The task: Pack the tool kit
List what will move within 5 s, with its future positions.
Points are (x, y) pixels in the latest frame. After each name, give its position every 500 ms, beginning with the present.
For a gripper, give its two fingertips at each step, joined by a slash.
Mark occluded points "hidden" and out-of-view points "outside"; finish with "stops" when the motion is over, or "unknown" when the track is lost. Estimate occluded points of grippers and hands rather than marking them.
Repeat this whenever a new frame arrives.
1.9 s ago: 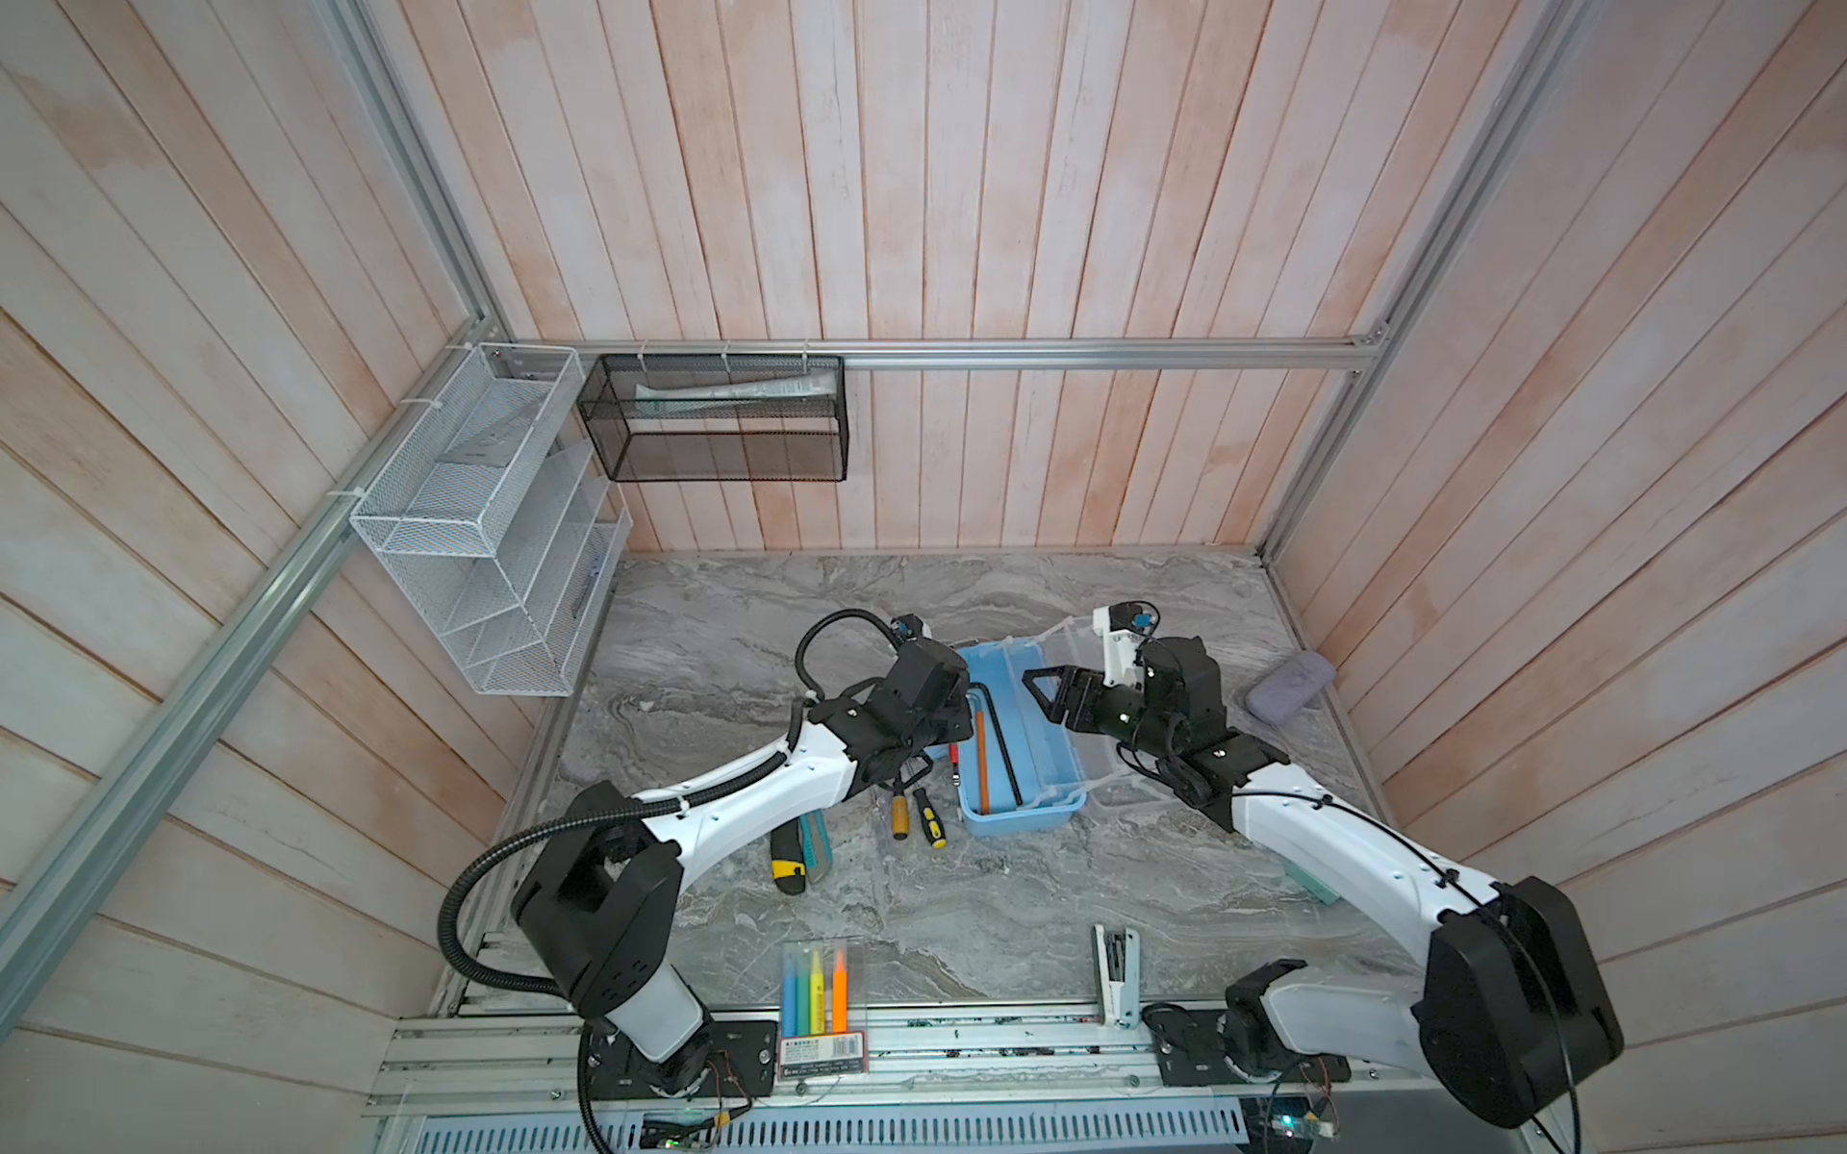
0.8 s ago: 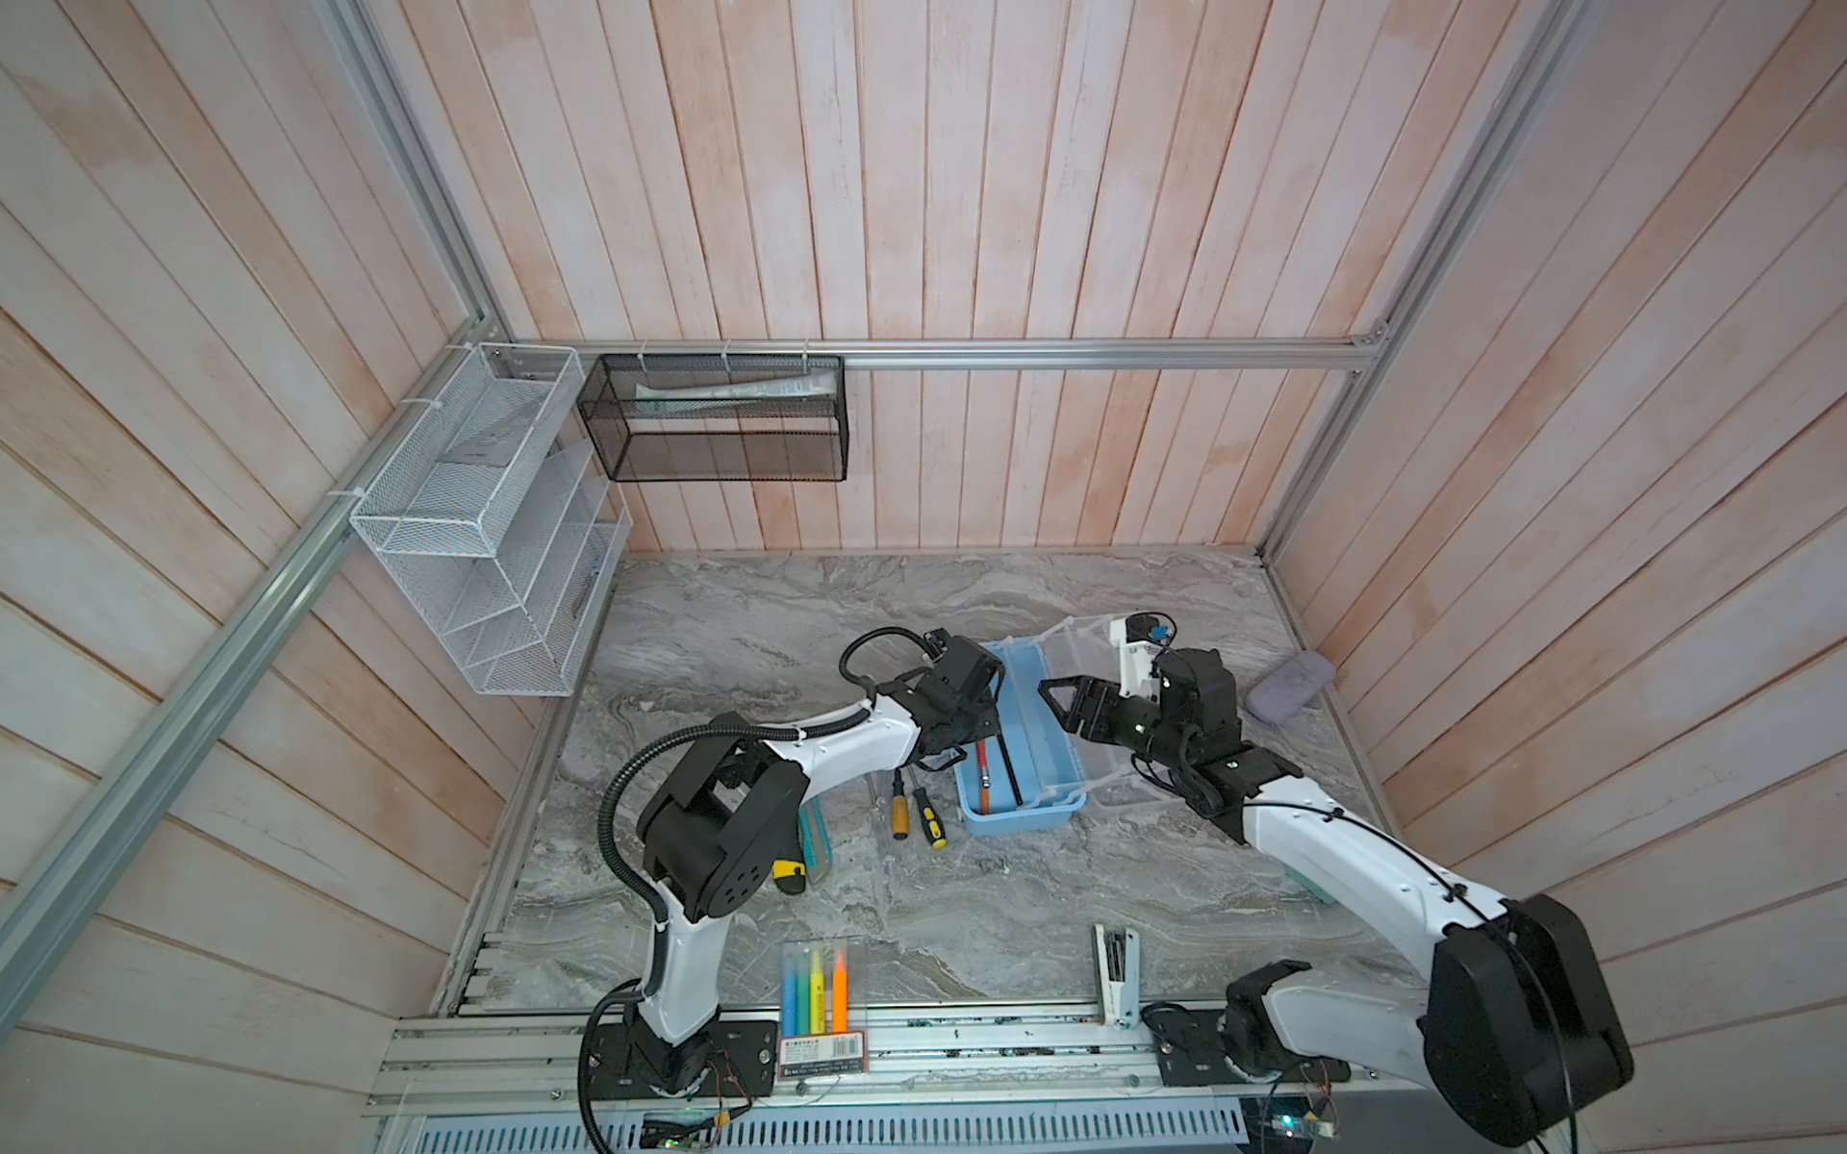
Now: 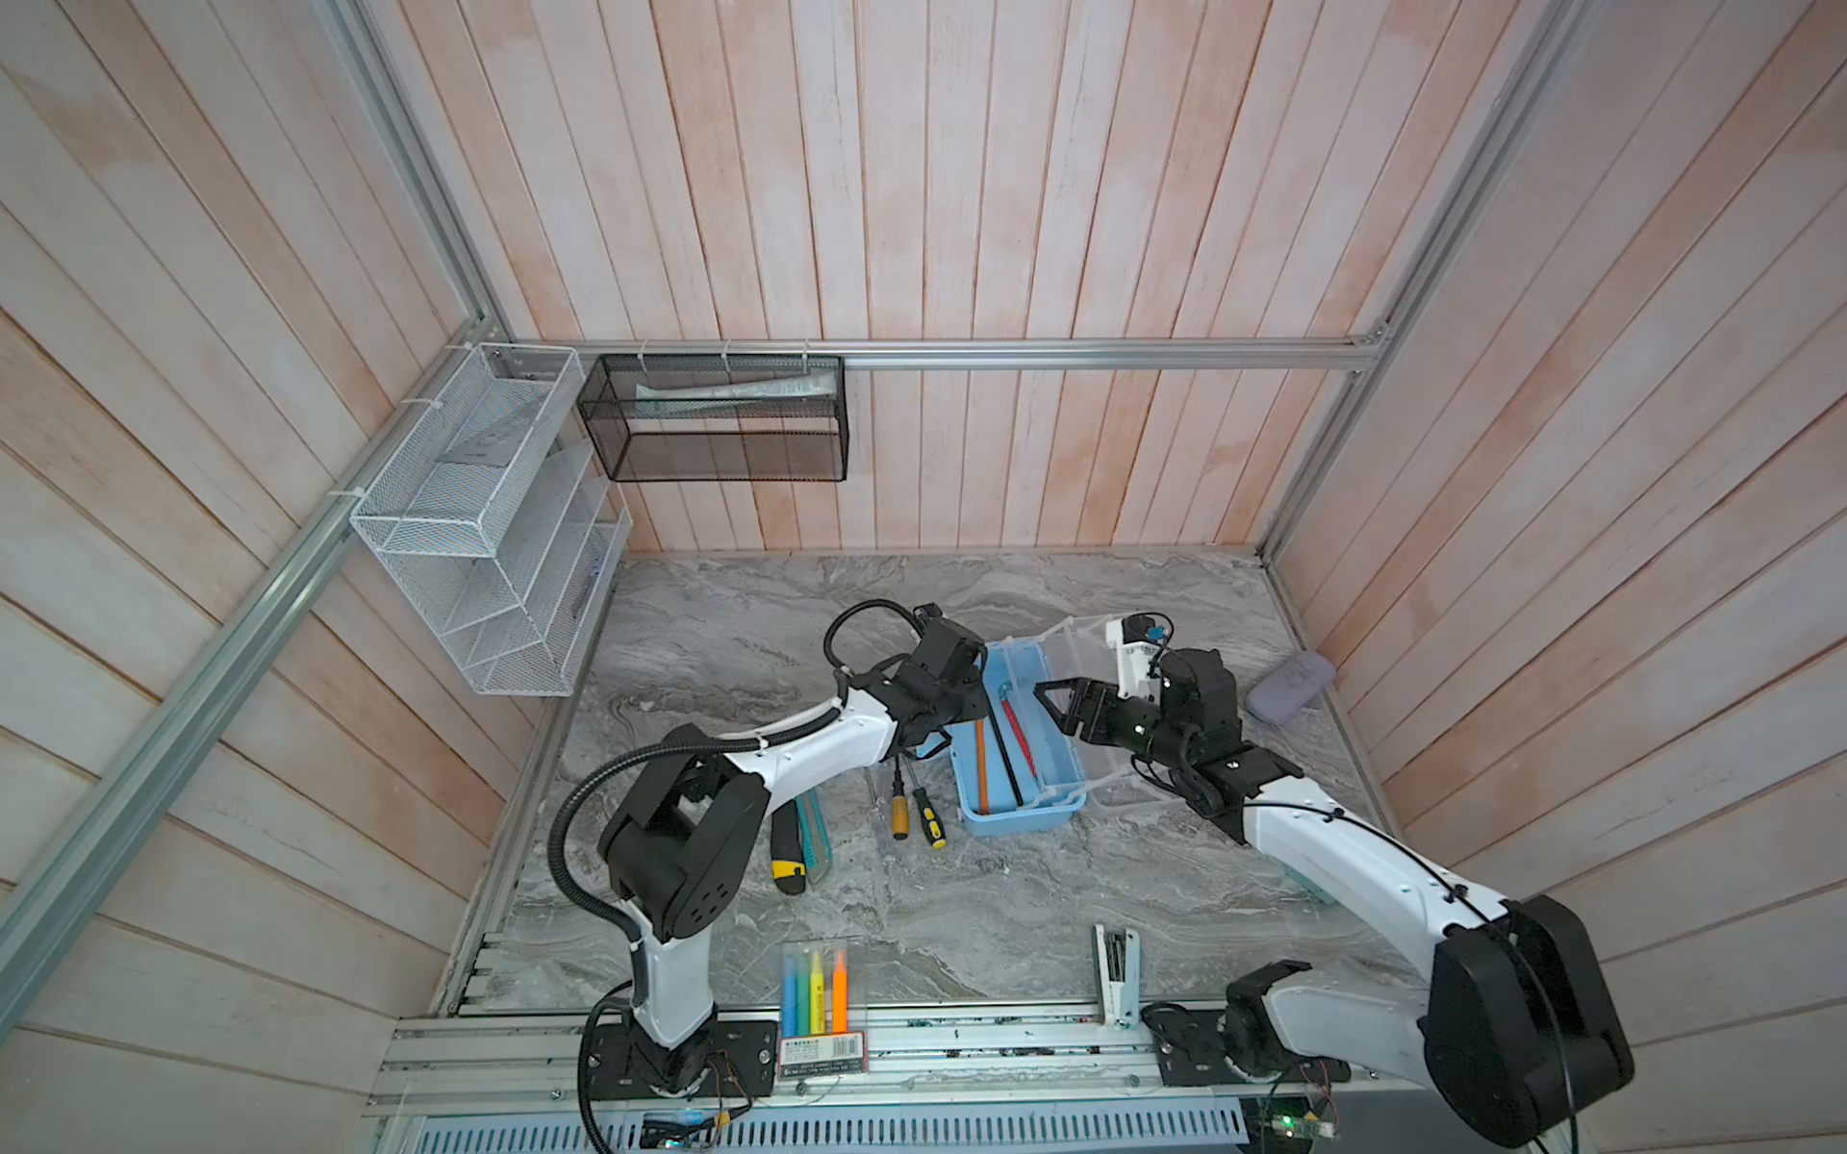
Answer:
black and yellow utility knife: (785, 842) (785, 842) (785, 842) (785, 842) (785, 842) (785, 842) (787, 840) (795, 810) (919, 737) (1008, 702) (1058, 695)
robot's left gripper: (951, 692)/(977, 687) (849, 747)/(881, 741) (769, 833)/(808, 820) (760, 838)/(796, 824) (765, 837)/(799, 824) (764, 845)/(796, 834) (767, 838)/(793, 830) (769, 813)/(794, 805) (913, 719)/(938, 713) (1019, 661)/(1042, 655) (1053, 687)/(1076, 680)
robot's right gripper: (1036, 688)/(1069, 693) (1014, 695)/(1049, 694) (1003, 707)/(1037, 707) (1002, 709)/(1036, 708) (1002, 708)/(1037, 708) (1002, 708)/(1037, 707) (1001, 709)/(1035, 708) (1003, 706)/(1037, 706) (1063, 656)/(1097, 662) (1103, 646)/(1138, 656) (1112, 656)/(1147, 665)

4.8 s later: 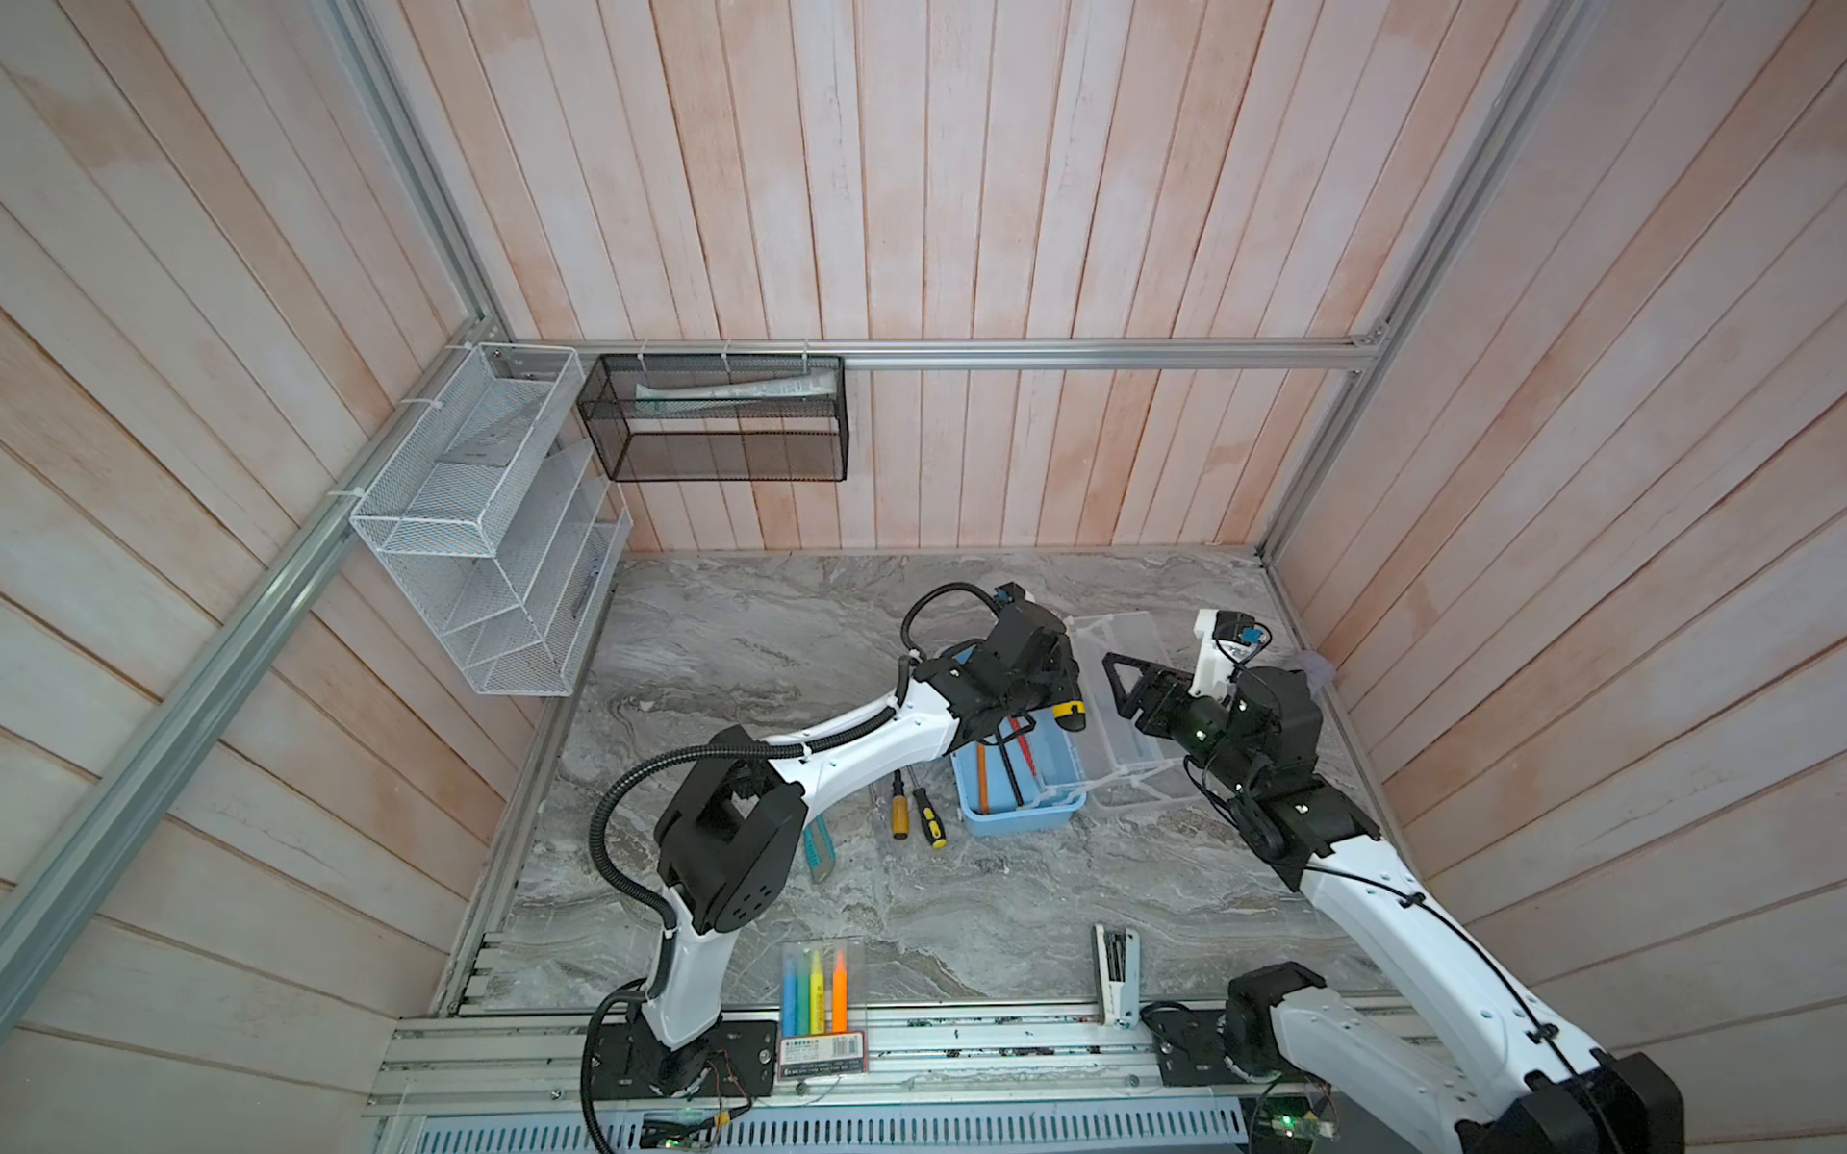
robot's left gripper: (1052, 674)/(1075, 668) (1052, 705)/(1074, 698) (1051, 705)/(1076, 697) (1029, 691)/(1071, 679) (908, 696)/(958, 686) (820, 779)/(871, 760) (790, 828)/(838, 804) (794, 826)/(828, 807) (801, 826)/(827, 813) (804, 818)/(829, 807) (807, 811)/(829, 803)
robot's right gripper: (1108, 657)/(1143, 666) (1113, 660)/(1147, 669) (1110, 660)/(1145, 670) (1098, 664)/(1133, 672) (1039, 696)/(1078, 693) (1002, 719)/(1043, 713) (999, 723)/(1039, 718) stops

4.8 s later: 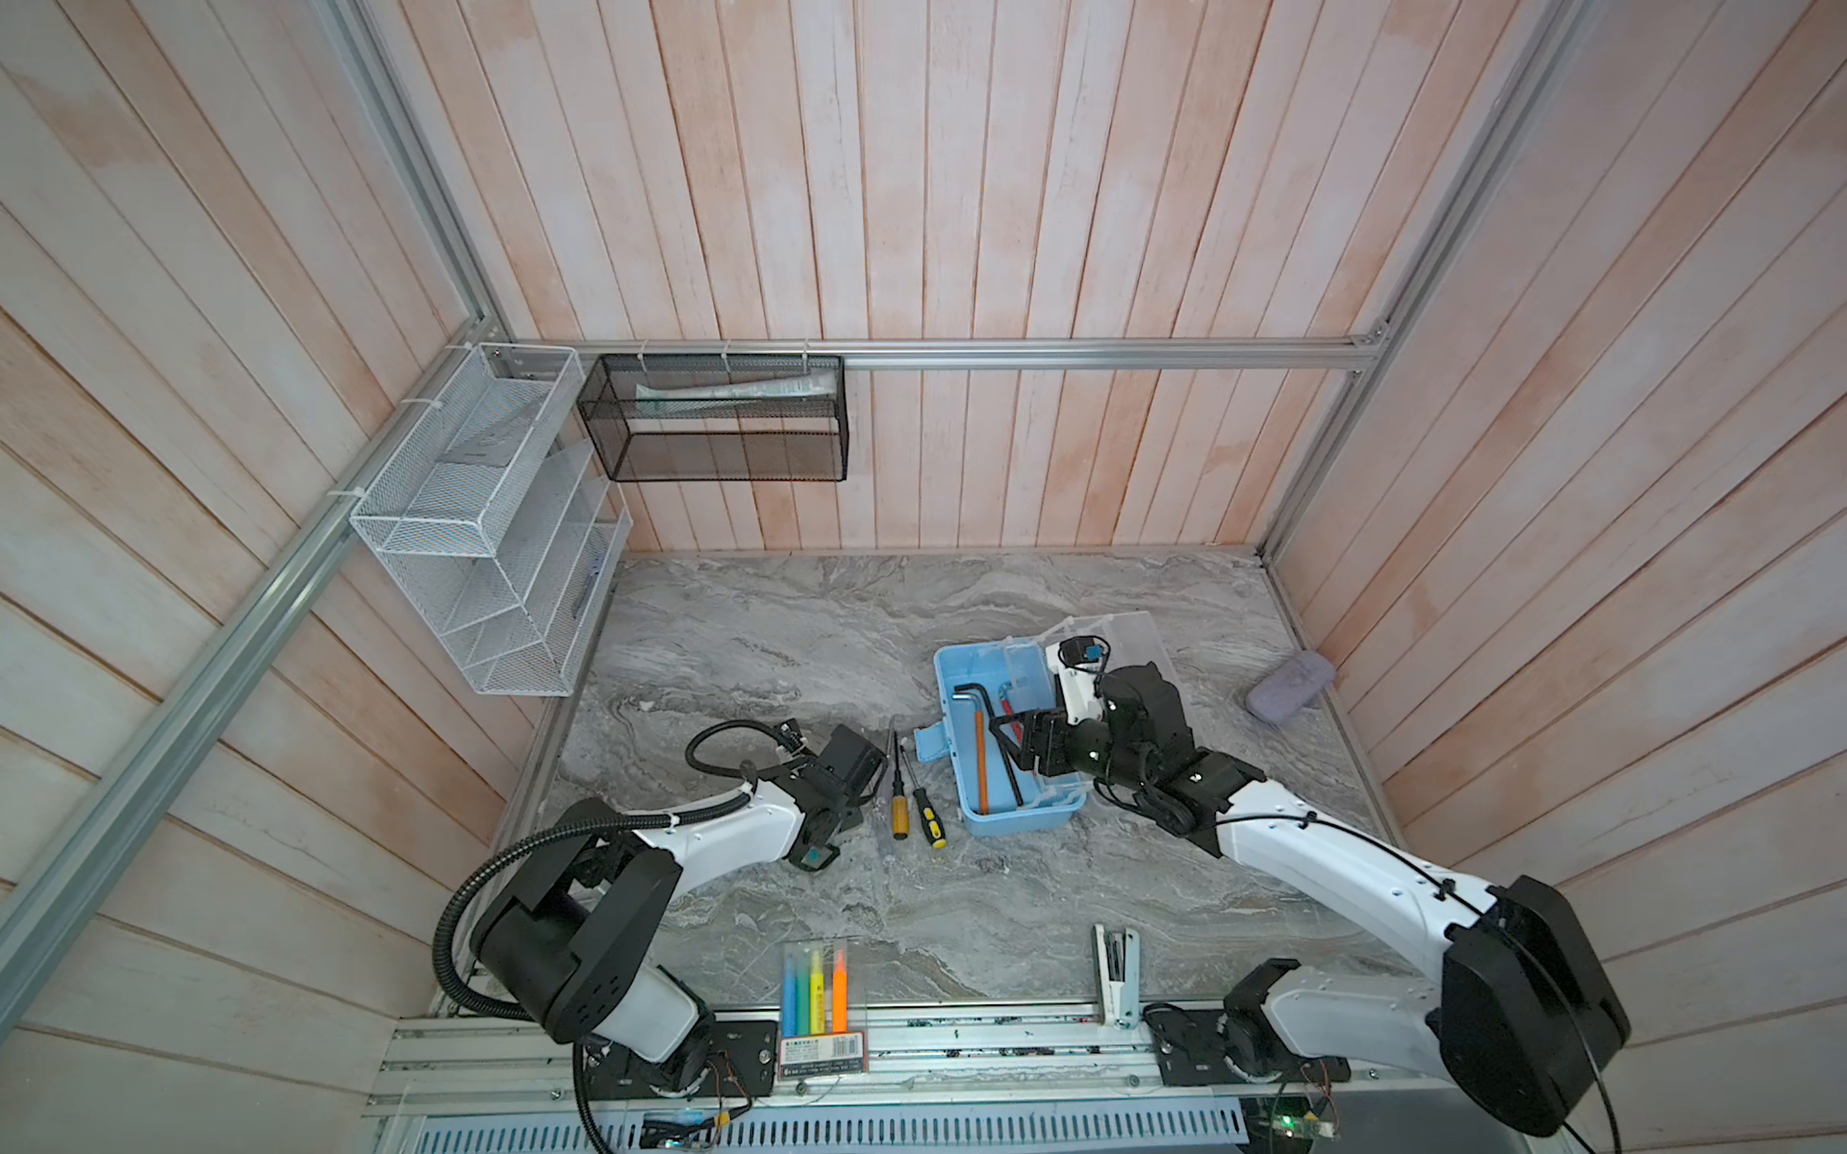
teal utility knife: (814, 834) (814, 834) (817, 825) (834, 793) hidden (1013, 684) (1034, 702) stops
robot's left gripper: (805, 816)/(829, 806) (809, 808)/(828, 801) (809, 811)/(827, 804) (823, 788)/(841, 781) (946, 707)/(964, 702) (1025, 657)/(1044, 653) (1041, 685)/(1059, 681) (1033, 683)/(1068, 678) (907, 710)/(952, 703) (853, 806)/(891, 798) (854, 822)/(888, 814)
robot's right gripper: (991, 724)/(1029, 718) (990, 726)/(1027, 722) (990, 726)/(1028, 722) (999, 717)/(1036, 716) (1044, 679)/(1082, 682) (1080, 673)/(1118, 680) (1083, 680)/(1122, 687) (1077, 684)/(1114, 690) (1016, 709)/(1053, 704) (995, 730)/(1032, 725) (971, 744)/(1003, 734)

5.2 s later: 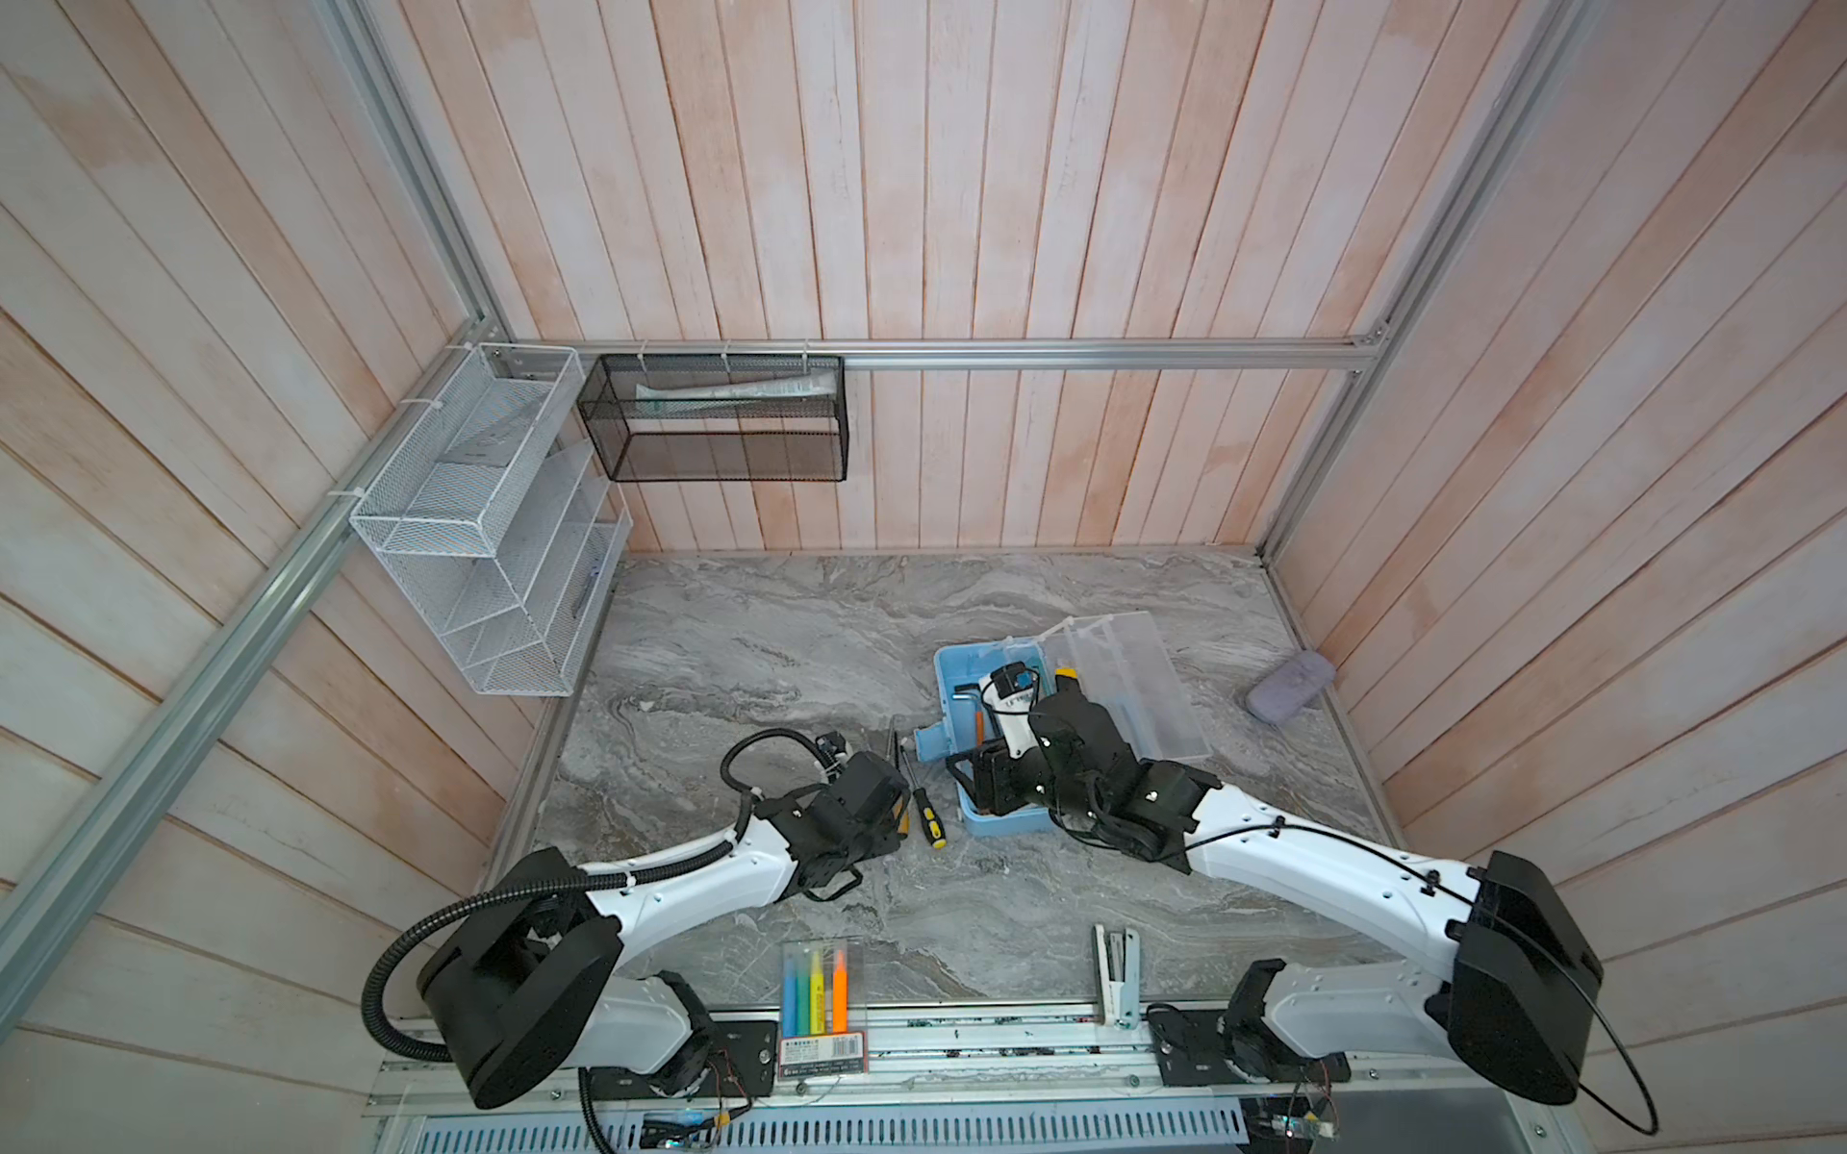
robot's left gripper: (855, 828)/(887, 819) (857, 836)/(885, 828) (861, 829)/(883, 823) (855, 826)/(872, 822) (855, 826)/(868, 823) (850, 823)/(871, 818) (852, 820)/(863, 818) (843, 819)/(853, 816) (862, 774)/(871, 771) (973, 695)/(982, 693) (1081, 664)/(1089, 662)
robot's right gripper: (948, 761)/(981, 748) (948, 761)/(981, 749) (959, 759)/(991, 748) (959, 755)/(991, 745) (960, 753)/(990, 744) (960, 751)/(991, 742) (962, 752)/(993, 744) (964, 745)/(995, 739) (994, 720)/(1023, 717) (1086, 665)/(1116, 669) (1136, 661)/(1166, 669)

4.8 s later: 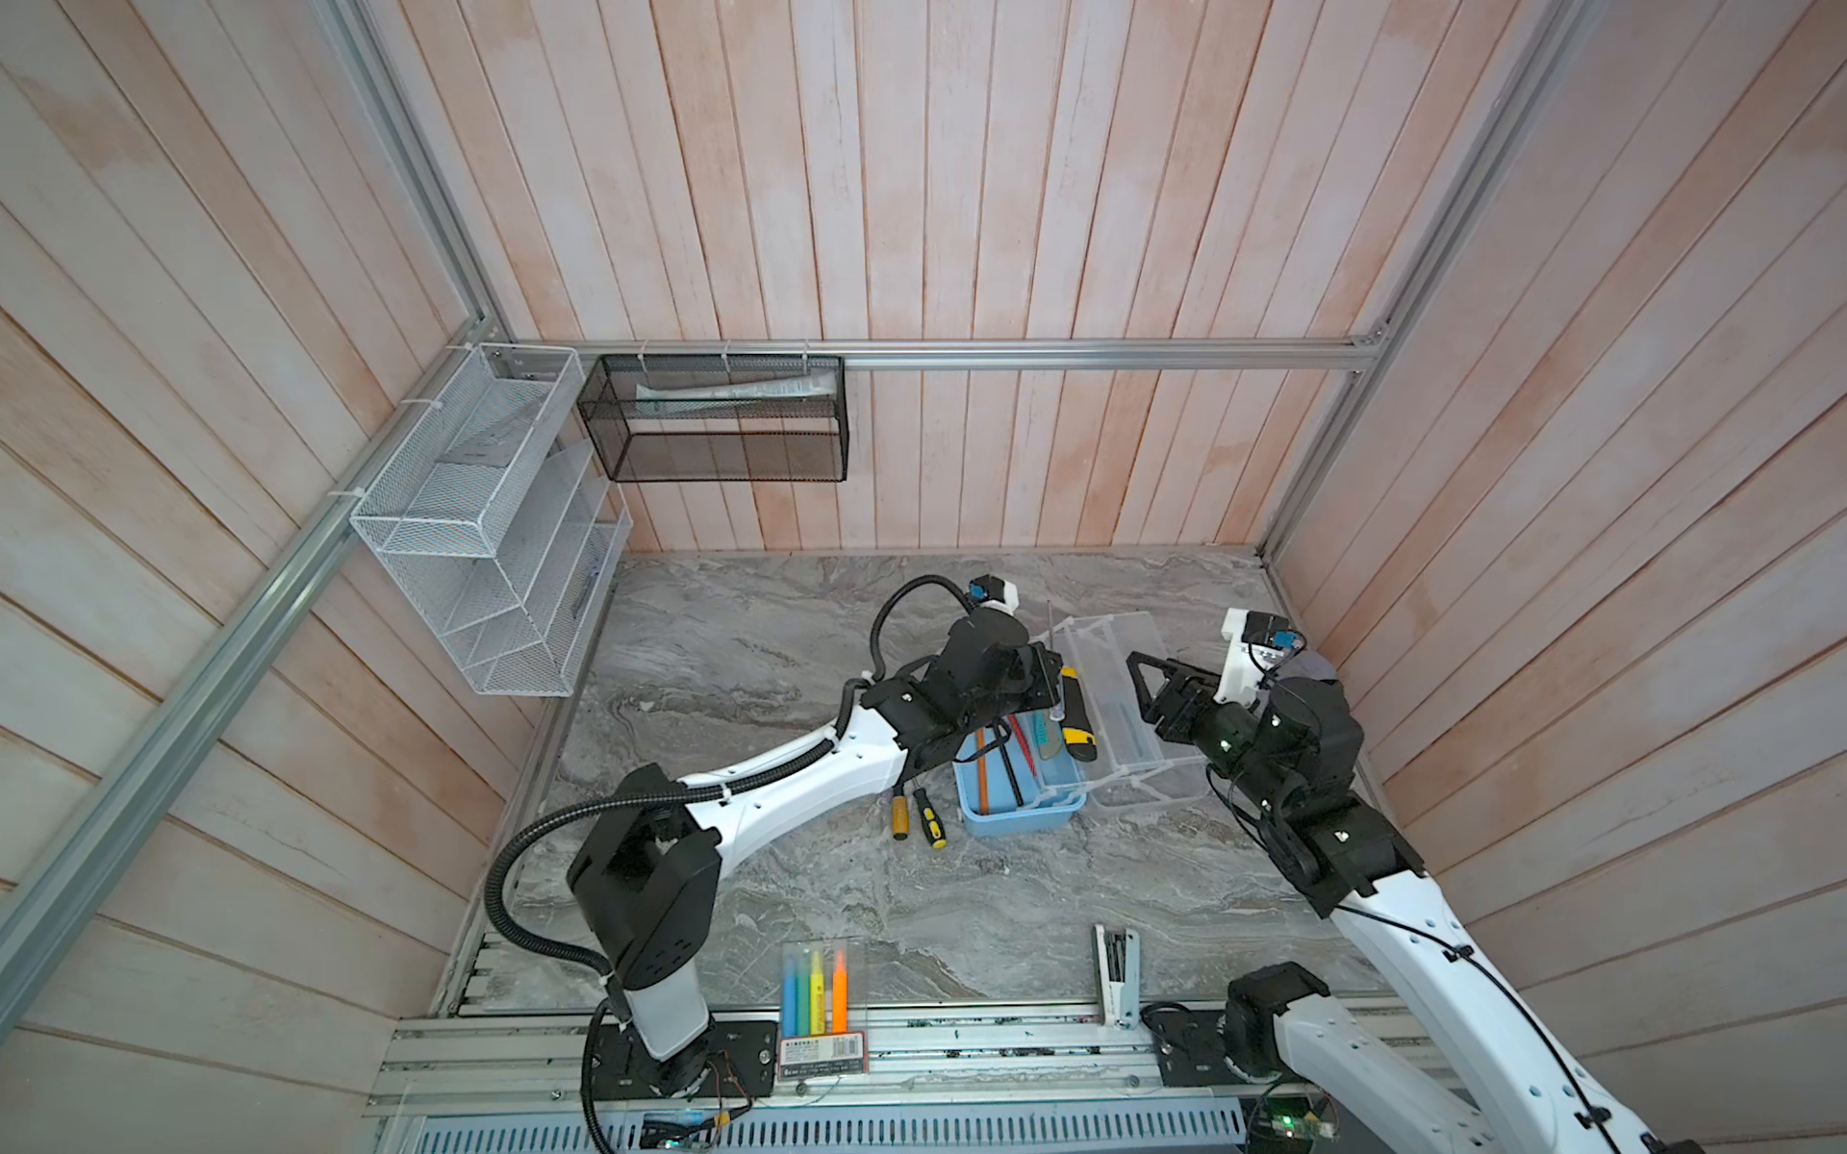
robot's left gripper: (1051, 663)/(1059, 661) (1100, 669)/(1107, 667) (1108, 684)/(1115, 681) (1093, 691)/(1123, 678) (975, 678)/(1015, 675) (876, 769)/(907, 767) (887, 782)/(912, 781) (891, 800)/(916, 798) stops
robot's right gripper: (1132, 656)/(1162, 663) (1134, 669)/(1165, 677) (1135, 678)/(1166, 686) (1125, 685)/(1156, 692) (1042, 708)/(1073, 703) (975, 759)/(1007, 750) (970, 754)/(1001, 746) (974, 760)/(1005, 752) (979, 760)/(1010, 754) (984, 756)/(1014, 750) (989, 748)/(1019, 743)

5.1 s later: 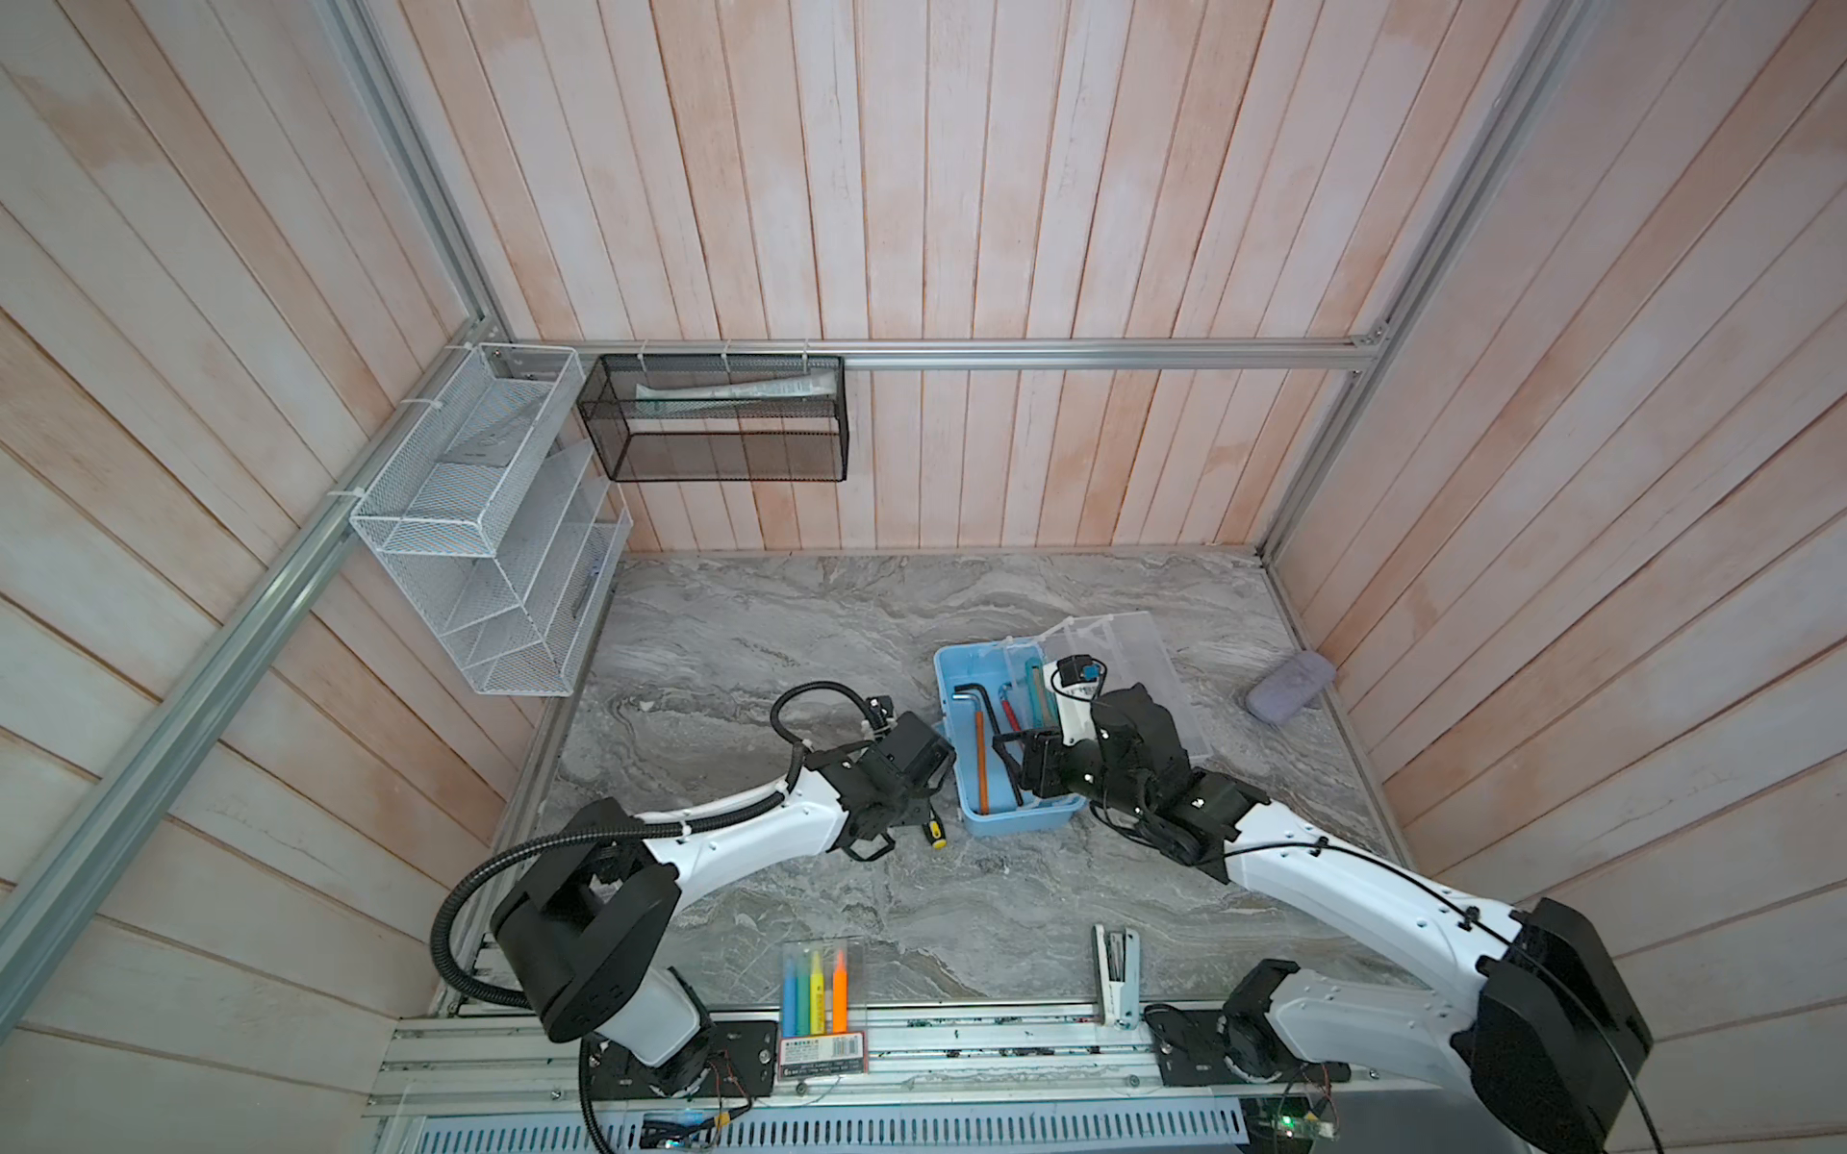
orange-handled screwdriver: hidden hidden (1076, 658) (1110, 667) (1118, 679) (1119, 691) stops
robot's left gripper: (889, 793)/(904, 792) (962, 733)/(977, 731) (1075, 695)/(1089, 692) (1119, 695)/(1131, 689) (1119, 710)/(1130, 704) (1118, 711)/(1139, 700) (1070, 685)/(1111, 675) (885, 725)/(959, 718) (776, 754)/(847, 734) (793, 768)/(857, 751) (795, 767)/(858, 750)
robot's right gripper: (995, 740)/(1024, 736) (1051, 691)/(1079, 693) (1135, 665)/(1165, 674) (1147, 669)/(1176, 679) (1146, 676)/(1175, 685) (1145, 680)/(1175, 689) (1131, 679)/(1162, 687) (966, 717)/(999, 709) (906, 761)/(938, 749) (898, 792)/(927, 781) (903, 808)/(930, 796)

